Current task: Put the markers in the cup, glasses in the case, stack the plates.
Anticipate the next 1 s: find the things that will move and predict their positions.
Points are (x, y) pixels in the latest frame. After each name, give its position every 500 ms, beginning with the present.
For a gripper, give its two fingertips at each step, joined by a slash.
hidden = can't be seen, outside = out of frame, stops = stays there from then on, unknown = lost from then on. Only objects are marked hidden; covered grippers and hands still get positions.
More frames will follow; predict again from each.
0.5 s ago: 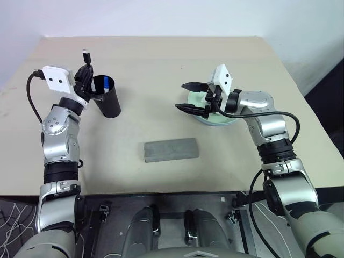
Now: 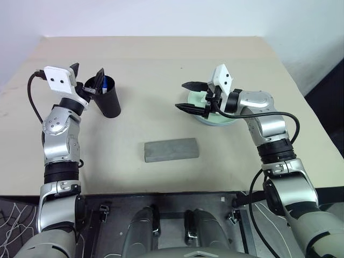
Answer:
left gripper: (78, 63)/(103, 68) (77, 59)/(106, 70) (80, 94)/(105, 109)

